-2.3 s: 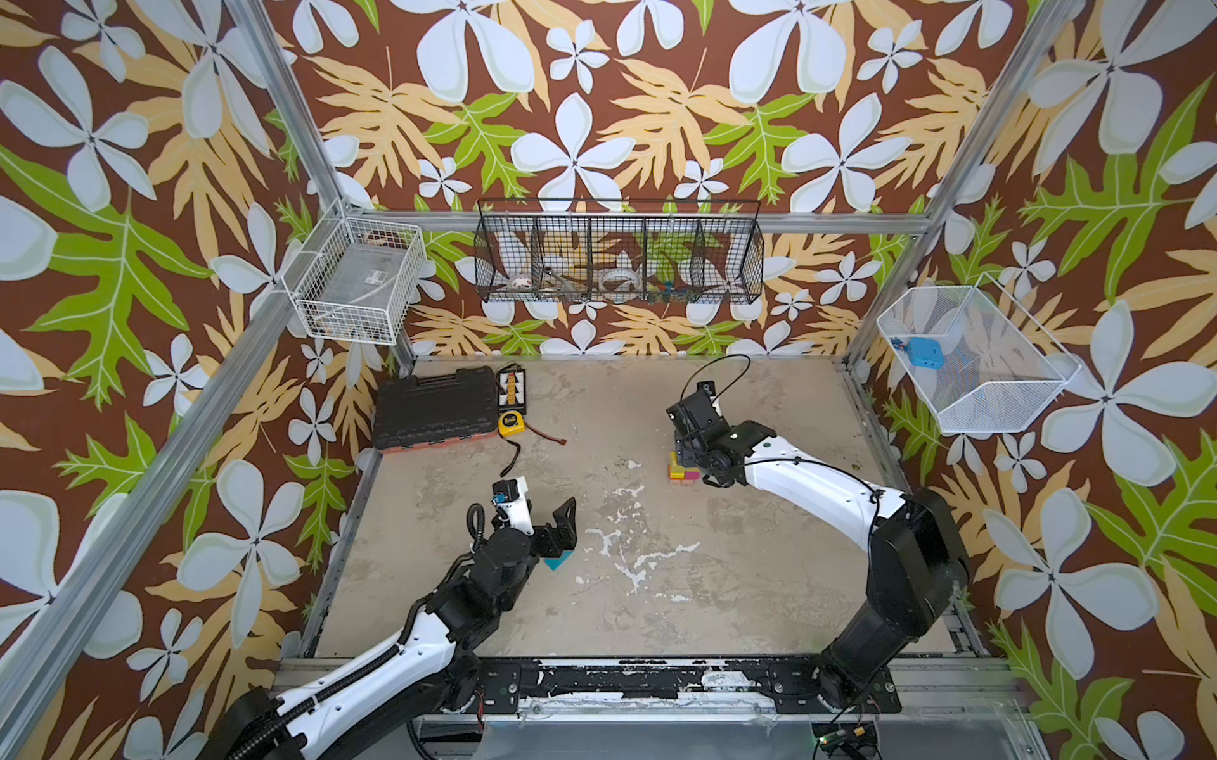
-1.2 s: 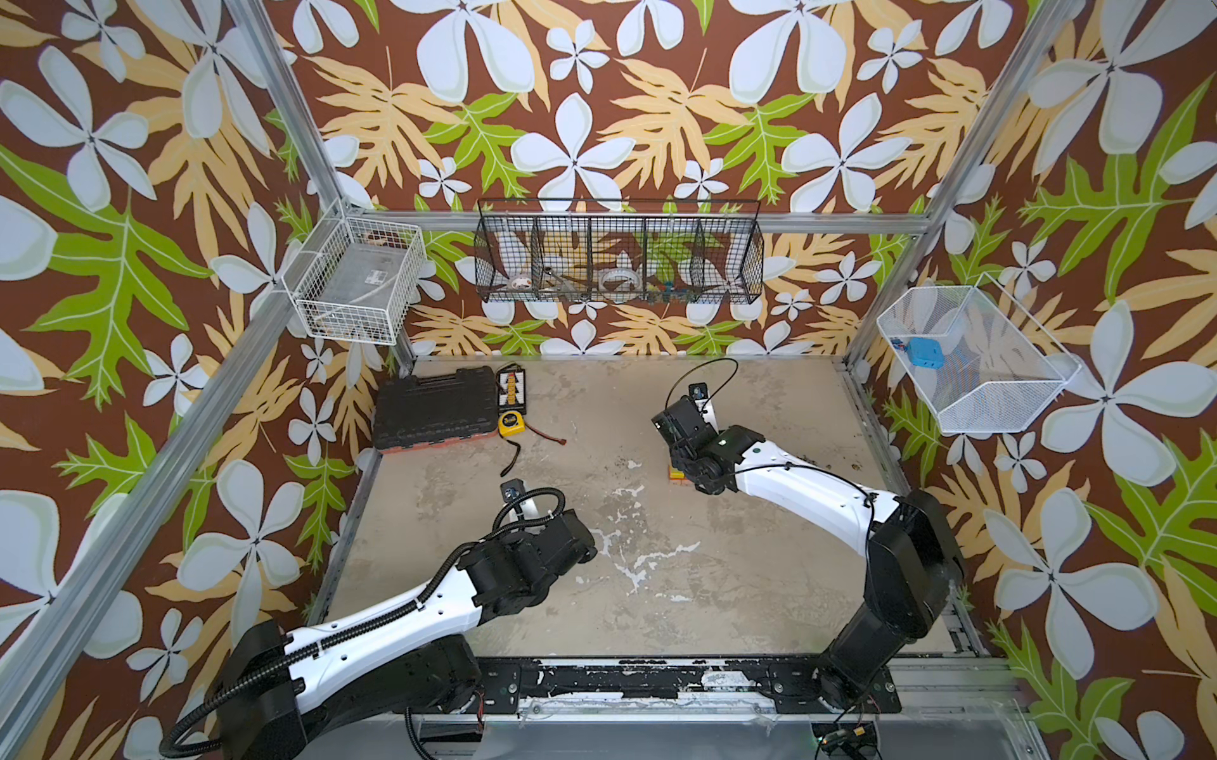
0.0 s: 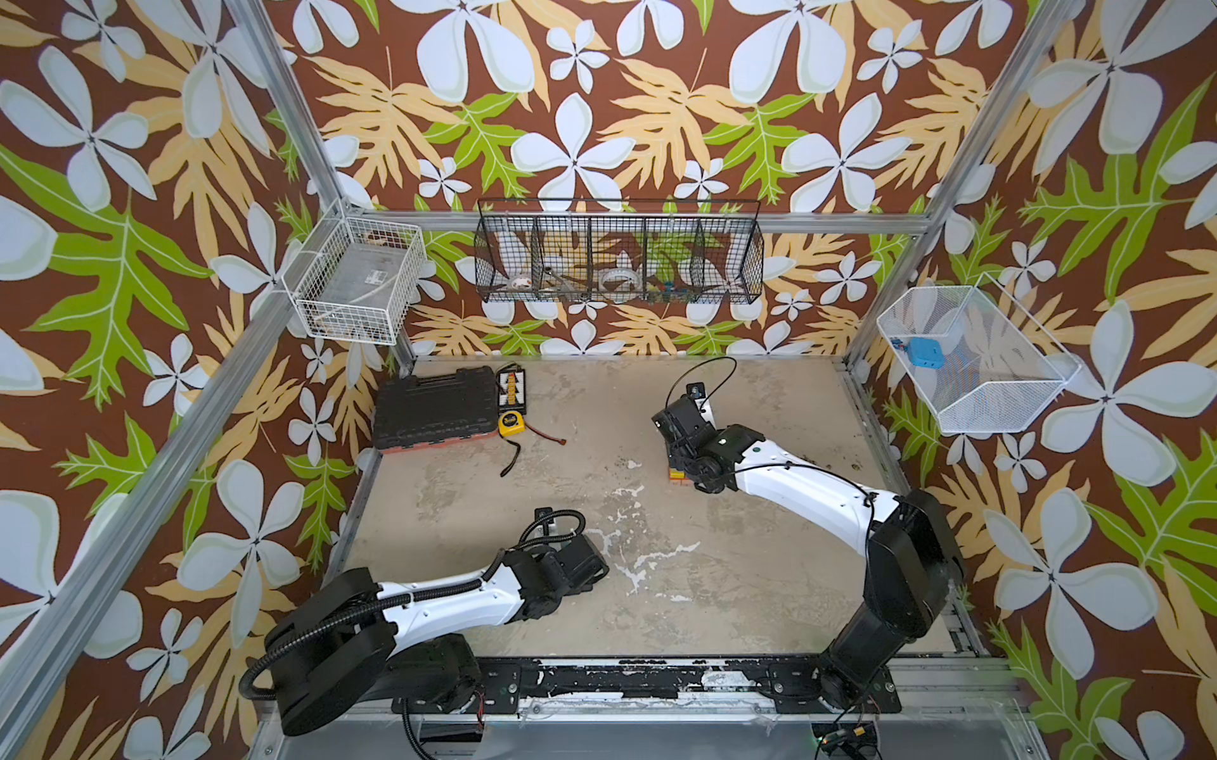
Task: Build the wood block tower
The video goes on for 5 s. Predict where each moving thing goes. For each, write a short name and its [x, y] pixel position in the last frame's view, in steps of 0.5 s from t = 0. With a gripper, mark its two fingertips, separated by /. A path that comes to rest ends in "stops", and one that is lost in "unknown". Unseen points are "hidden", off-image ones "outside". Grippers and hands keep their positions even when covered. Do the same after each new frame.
teal wooden block: hidden hidden hidden hidden [588, 553] [588, 553] [588, 553] [587, 553] [586, 551] [587, 549] [593, 526]
robot's left gripper: [530, 569]/[579, 564] [547, 558]/[591, 557] [559, 556]/[600, 559] [574, 549]/[615, 553] [540, 473]/[591, 462] [487, 495]/[532, 474] [489, 480]/[535, 461] stops
robot's right gripper: [682, 442]/[726, 437] [682, 442]/[726, 437] [681, 443]/[725, 438] [685, 442]/[730, 438] [681, 447]/[725, 438] [616, 494]/[636, 467] [582, 555]/[592, 523] [582, 561]/[589, 536] [579, 561]/[582, 546] [582, 560]/[585, 549] [590, 543]/[594, 531]

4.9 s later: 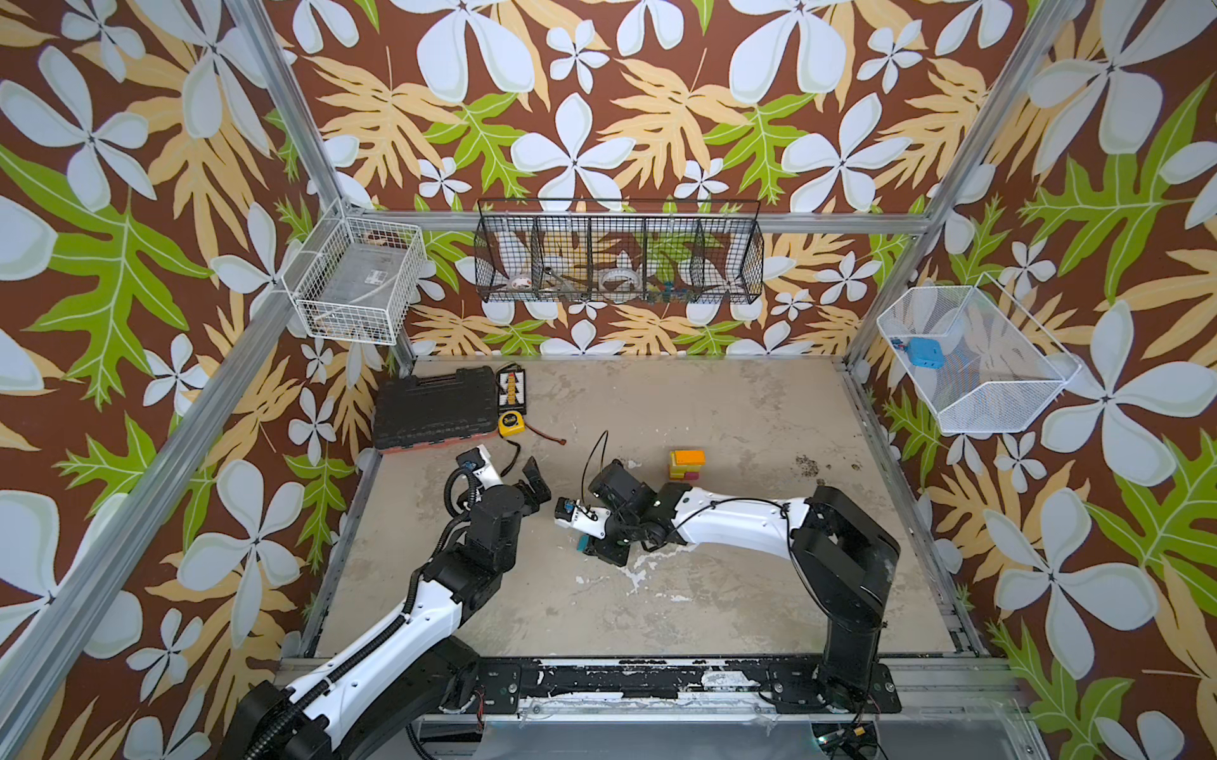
teal wooden block: [590, 543] [601, 479] [660, 448] [683, 447] stops
robot's right gripper: [586, 552]/[589, 541] [599, 487]/[602, 473] [656, 457]/[658, 443] [681, 455]/[681, 443] stops

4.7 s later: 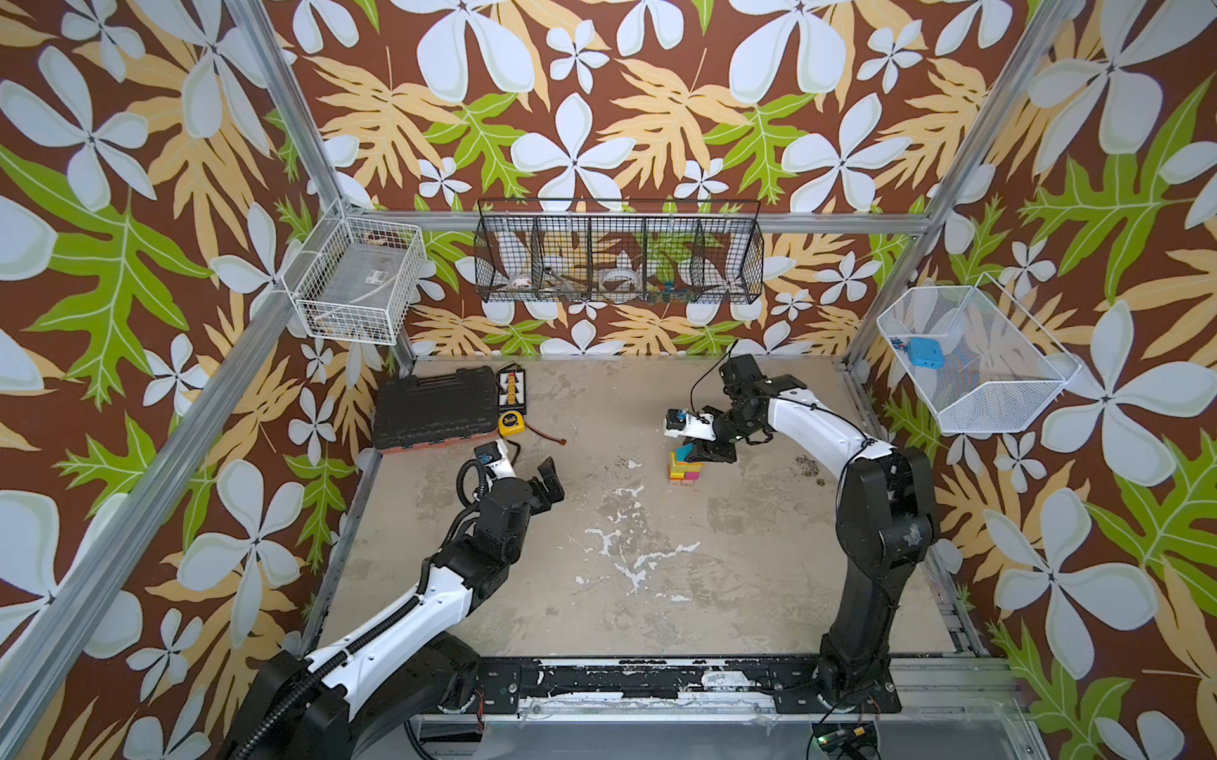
robot's left gripper: [504, 475]/[550, 460] [504, 475]/[550, 460] [505, 475]/[551, 460] [494, 474]/[540, 457] [447, 494]/[498, 473] [422, 505]/[472, 481] [435, 474]/[486, 459] [446, 470]/[496, 461] stops
robot's right gripper: [685, 461]/[684, 446] [685, 461]/[684, 445] [687, 459]/[687, 442] [713, 449]/[716, 427] [761, 444]/[787, 434] [789, 463]/[839, 472] [780, 469]/[829, 475] [778, 462]/[827, 466] [778, 462]/[827, 466] [778, 461]/[827, 466] [790, 457]/[840, 465]

